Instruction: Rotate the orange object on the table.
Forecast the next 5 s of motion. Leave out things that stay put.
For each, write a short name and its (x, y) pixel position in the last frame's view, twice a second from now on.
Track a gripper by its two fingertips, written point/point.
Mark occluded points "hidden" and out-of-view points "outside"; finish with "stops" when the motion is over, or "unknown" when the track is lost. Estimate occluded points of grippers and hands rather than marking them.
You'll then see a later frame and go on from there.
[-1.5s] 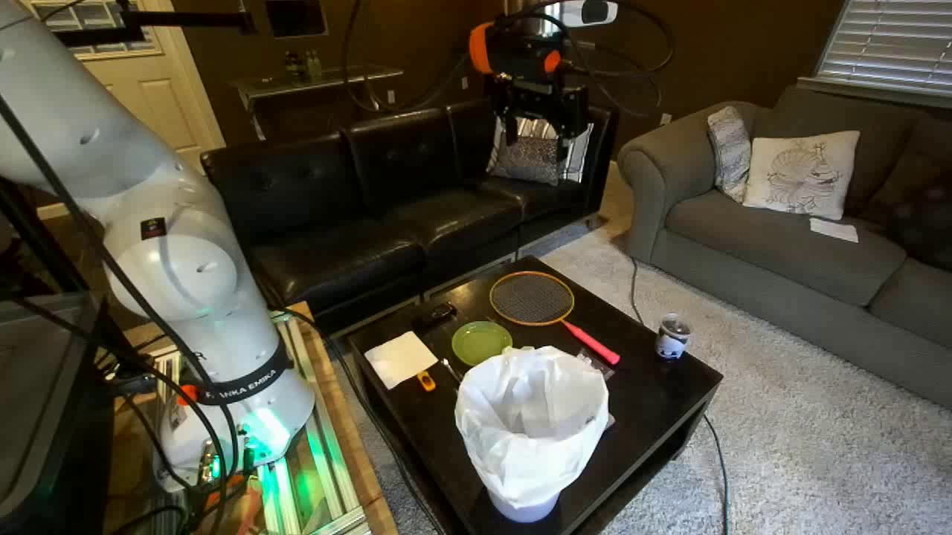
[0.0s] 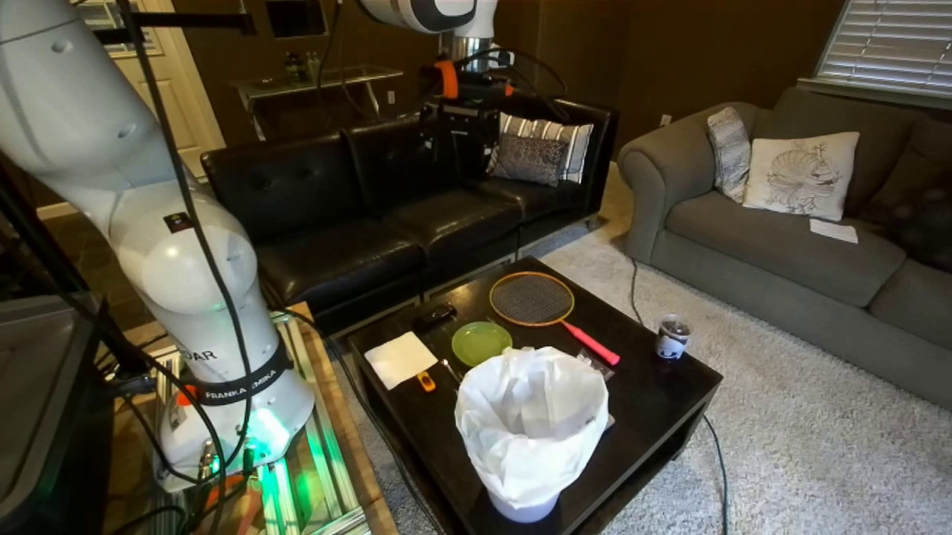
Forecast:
gripper: (484, 164)/(440, 159) (472, 197)/(431, 191) (469, 196)/(429, 192) (449, 209)/(412, 212) (450, 241)/(414, 246) (451, 254)/(415, 257) (442, 262)/(406, 265) (426, 275)/(394, 282) (423, 294)/(391, 300) (422, 309)/(390, 312) (422, 311)/(390, 314)

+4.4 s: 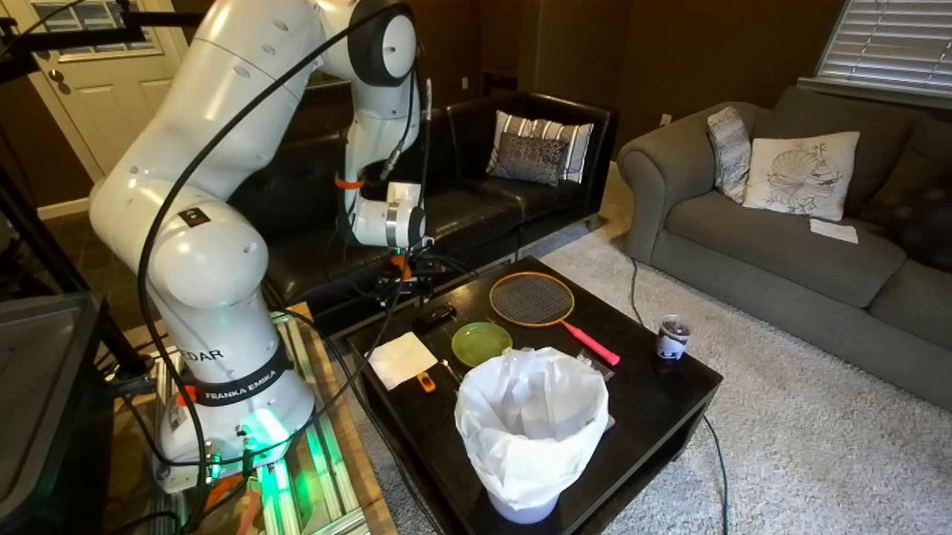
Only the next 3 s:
gripper: (422, 309)/(390, 312) (422, 309)/(390, 312) (421, 320)/(390, 324) (415, 333)/(384, 335) (407, 342)/(378, 334) (405, 352)/(381, 337) (407, 357)/(390, 337)

